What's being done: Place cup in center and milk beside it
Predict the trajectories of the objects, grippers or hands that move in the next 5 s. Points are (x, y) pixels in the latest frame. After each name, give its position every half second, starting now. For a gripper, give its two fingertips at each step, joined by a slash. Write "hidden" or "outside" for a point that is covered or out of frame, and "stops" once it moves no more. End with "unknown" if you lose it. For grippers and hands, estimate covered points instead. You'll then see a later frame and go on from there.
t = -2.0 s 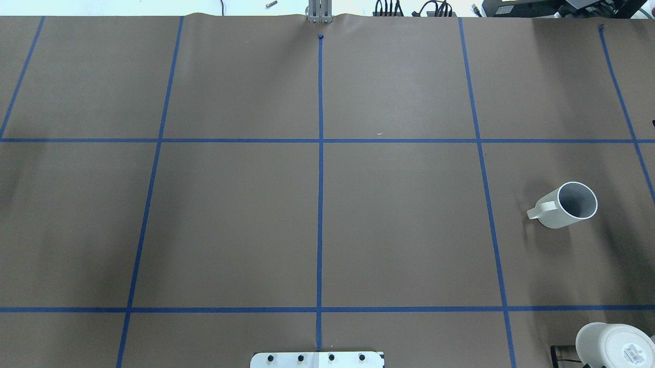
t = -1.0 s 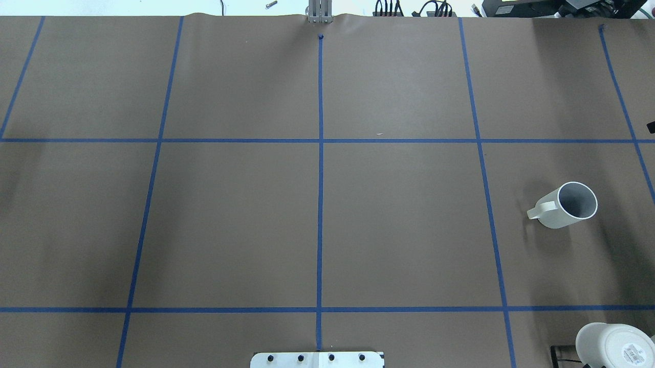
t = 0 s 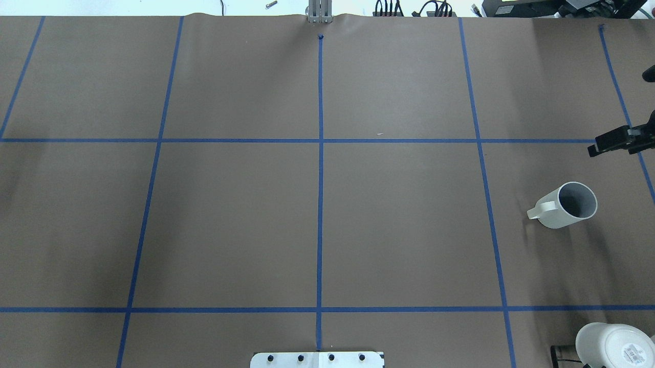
white mug: (565, 205) (565, 205) (565, 205) (562, 209) (532, 186) (512, 172) (509, 172) (464, 170) (435, 169) (422, 167) (412, 166)
robot's right gripper: (594, 150)/(631, 147) (582, 195)/(620, 190) (577, 209)/(610, 203) (583, 208)/(592, 207) (557, 184)/(558, 184) (534, 166)/(535, 166) (532, 167)/(534, 167) (484, 167)/(486, 166) (459, 166)/(460, 166) (447, 168)/(448, 168) (435, 165)/(437, 165)

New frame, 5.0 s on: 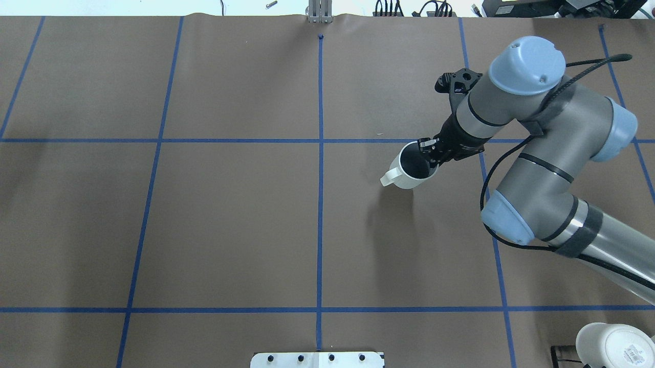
white mug: (411, 166) (385, 149) (359, 132) (345, 124) (324, 123) stops
blue and white milk carton: hidden hidden hidden hidden hidden hidden hidden (6, 107) (120, 94) (227, 108) (264, 141)
robot's left gripper: outside outside outside outside outside outside outside outside (99, 67)/(125, 65) (206, 86)/(232, 83) (249, 123)/(274, 121)
robot's right gripper: (433, 163)/(435, 163) (395, 141)/(396, 141) (379, 128)/(380, 128) (366, 122)/(368, 122) (345, 120)/(346, 120) (330, 124)/(343, 124) (326, 107)/(362, 110) (389, 103)/(426, 108) (457, 118)/(494, 121) (485, 128)/(522, 128) (489, 130)/(526, 130)

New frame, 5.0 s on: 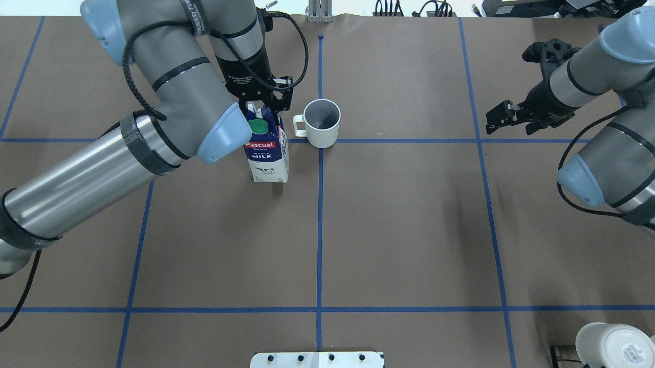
robot's left gripper: (250, 124)/(275, 122) (259, 129)/(286, 127) (241, 121)/(285, 117) (130, 97)/(178, 93) outside/(31, 105) outside outside outside outside outside outside
robot's right gripper: (489, 130)/(526, 130) (491, 131)/(528, 131) (491, 131)/(528, 131) (514, 123)/(552, 123) (589, 118)/(628, 117) (629, 132)/outside (631, 132)/outside (631, 132)/outside (637, 130)/outside (641, 128)/outside (641, 126)/outside

